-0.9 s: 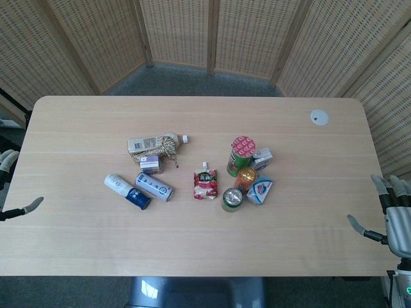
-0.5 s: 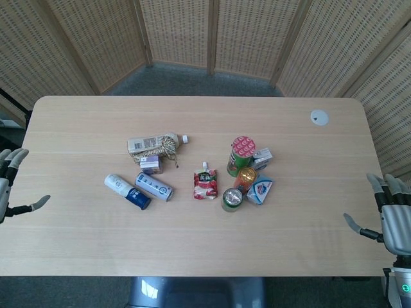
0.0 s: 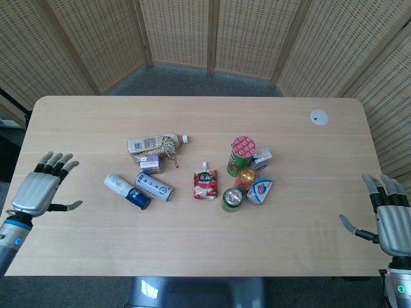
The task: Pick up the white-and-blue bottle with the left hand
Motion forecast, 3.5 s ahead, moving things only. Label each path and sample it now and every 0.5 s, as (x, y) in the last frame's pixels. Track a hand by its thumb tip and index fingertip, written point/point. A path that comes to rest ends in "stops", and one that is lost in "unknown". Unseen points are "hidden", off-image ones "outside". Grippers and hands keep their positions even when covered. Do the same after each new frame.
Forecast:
white-and-blue bottle: (128, 192) (128, 192) (128, 192) (128, 192) (127, 192) (120, 196) (112, 189) (97, 167)
left robot hand: (82, 201)/(78, 162) (109, 203)/(106, 161) (123, 200)/(121, 161) (125, 205)/(126, 167) (127, 208)/(131, 175) (124, 207)/(131, 183) (119, 197)/(125, 174) (112, 173)/(108, 150)
right robot hand: (340, 215)/(363, 175) (347, 217)/(373, 178) (351, 216)/(378, 176) (353, 216)/(380, 176) (353, 216)/(381, 176) (353, 215)/(381, 175) (350, 214)/(377, 174) (348, 214)/(374, 173)

